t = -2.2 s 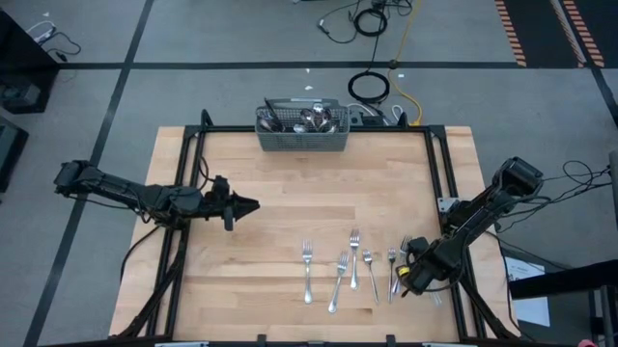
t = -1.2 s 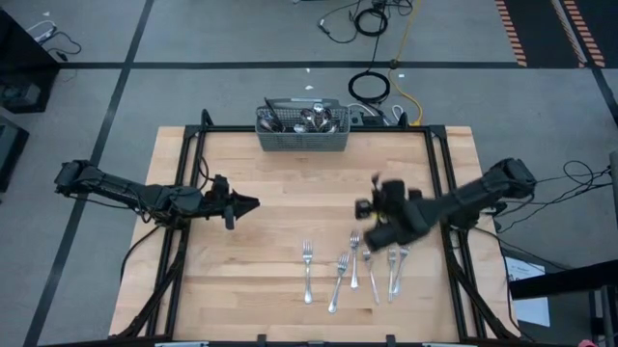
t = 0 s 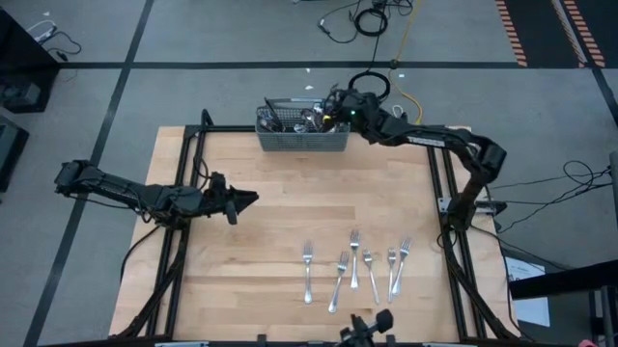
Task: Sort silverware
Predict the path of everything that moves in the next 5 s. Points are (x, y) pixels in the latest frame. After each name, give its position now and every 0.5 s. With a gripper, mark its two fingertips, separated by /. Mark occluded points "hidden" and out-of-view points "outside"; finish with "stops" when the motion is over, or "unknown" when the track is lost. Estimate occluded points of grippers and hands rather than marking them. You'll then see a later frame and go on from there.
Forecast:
small silver fork: (325, 105) (323, 114) (326, 119) stops
large silver fork: (401, 265) (401, 265) (401, 265) (401, 265) (401, 265) hidden hidden (394, 245) (384, 191) (373, 128) (348, 111)
robot's right gripper: (336, 100)/(336, 100) (334, 100)/(338, 98) (356, 112)/(362, 108) (388, 221)/(392, 220) (406, 267)/(411, 266) (400, 261)/(410, 260) (397, 262)/(404, 261) (400, 257)/(400, 257) (375, 187)/(375, 187) (378, 114)/(378, 114) (345, 97)/(345, 97)

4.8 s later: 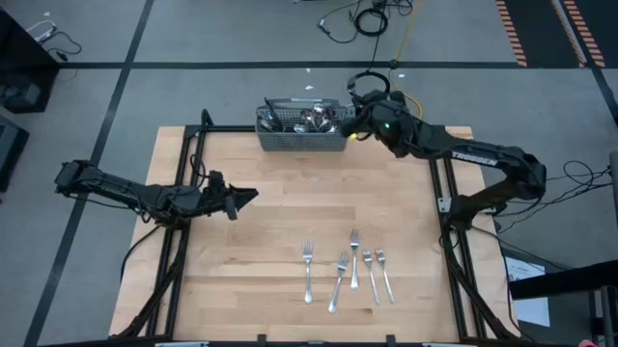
large silver fork: (353, 110) (342, 114) (337, 117) (333, 122) stops
small silver fork: (385, 275) (385, 275) (385, 275) (385, 275) (385, 275) (385, 275) (385, 275) (384, 275) (384, 271) (377, 209) (384, 139)
robot's right gripper: (354, 99)/(354, 99) (345, 96)/(345, 96) (338, 105)/(338, 105) (339, 100)/(345, 96) (379, 206)/(381, 203) (384, 240)/(387, 239) (384, 266)/(394, 262) (377, 262)/(387, 258) (386, 256)/(387, 256) (373, 203)/(374, 203) (384, 133)/(384, 133)

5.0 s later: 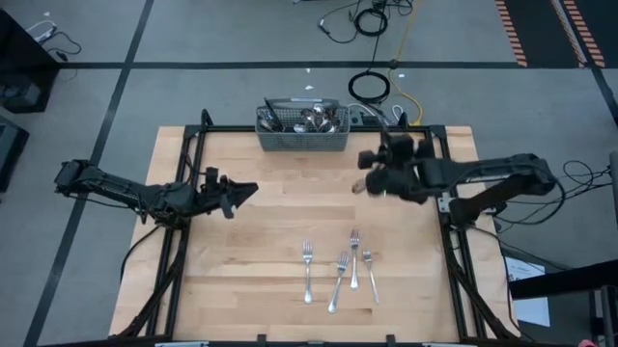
small silver fork: (384, 139) (344, 111) (330, 101) (343, 108) (345, 111) (341, 119) stops
robot's right gripper: (384, 133)/(384, 133) (341, 102)/(341, 102) (325, 89)/(326, 89) (344, 99)/(344, 98) (341, 103)/(343, 102) (345, 112)/(348, 111) (362, 189)/(364, 186) (366, 251)/(369, 249) (363, 265)/(368, 262) (362, 265)/(370, 261) (371, 261)/(371, 261)

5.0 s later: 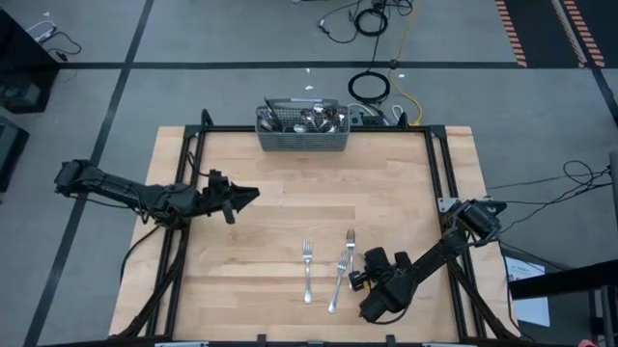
small silver fork: hidden (356, 234) (312, 195) (300, 193) (288, 192) (288, 190) (286, 180) (288, 148) (320, 128) (339, 109) (343, 111)
robot's left gripper: (259, 189)/(260, 193) (260, 187)/(261, 191) (275, 192)/(273, 196) (284, 189)/(282, 195) (276, 181)/(273, 189) (282, 180)/(280, 187) (282, 169)/(282, 170) (287, 141)/(287, 141) (319, 125)/(319, 125) (341, 87)/(341, 87) (348, 99)/(348, 99)
robot's right gripper: (371, 261)/(371, 261) (351, 223)/(351, 223) (310, 189)/(310, 189) (284, 185)/(284, 185) (279, 189)/(280, 189) (276, 188)/(276, 188) (281, 189)/(283, 186) (306, 206)/(313, 195) (333, 218)/(339, 208) (346, 239)/(353, 231) (351, 244)/(358, 237)

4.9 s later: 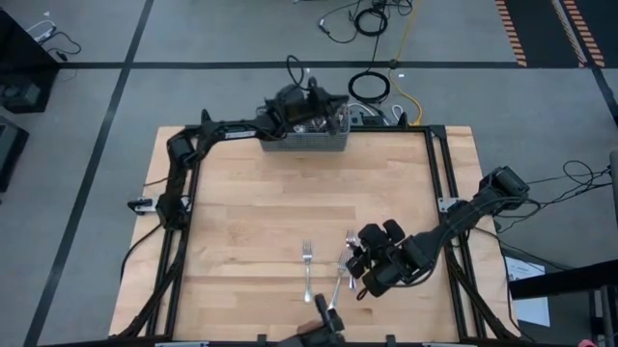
small silver fork: (344, 110) (341, 114) (338, 118) stops
large silver fork: (351, 258) (351, 258) (351, 258) (351, 258) (356, 259) (356, 238) (355, 199) (355, 166) (351, 165) (347, 165) (342, 163)
large silver fork: (338, 281) (338, 281) (338, 281) (338, 281) (351, 281) (364, 288) (367, 293) stops
robot's left gripper: (348, 95)/(348, 95) (348, 104)/(349, 107) (341, 101)/(342, 108) (282, 129)/(280, 139) (271, 161)/(268, 171) (276, 151)/(274, 161) (304, 150)/(303, 158) (331, 157)/(328, 163) (339, 168)/(334, 176) (341, 152)/(337, 164) (342, 149)/(338, 160)
robot's right gripper: (350, 243)/(358, 236) (353, 243)/(360, 236) (360, 238)/(368, 232) (345, 260)/(352, 256) (354, 260)/(355, 260) (357, 242)/(357, 242) (358, 192)/(358, 192) (354, 168)/(354, 168) (349, 165)/(349, 165) (346, 165)/(346, 165) (334, 164)/(334, 164)

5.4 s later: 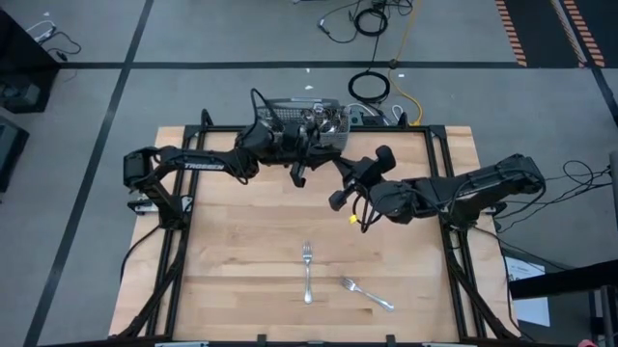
large silver fork: (339, 162) (342, 128) (341, 114) (343, 115) (342, 117) (341, 119) stops
robot's left gripper: (340, 149)/(340, 149) (342, 116)/(342, 117) (344, 103)/(344, 103) (349, 105)/(349, 105) (347, 114)/(349, 118) (344, 108)/(347, 117) (318, 72)/(316, 89) (261, 112)/(255, 133) (278, 145)/(270, 165) (284, 142)/(279, 161) (283, 120)/(282, 138)
robot's right gripper: (335, 161)/(335, 161) (368, 145)/(378, 139) (374, 152)/(384, 145) (371, 158)/(381, 151) (370, 162)/(379, 154) (365, 171)/(373, 163) (347, 236)/(352, 228) (348, 279)/(352, 271) (362, 296)/(366, 289) (364, 288)/(365, 286) (361, 265)/(361, 265)

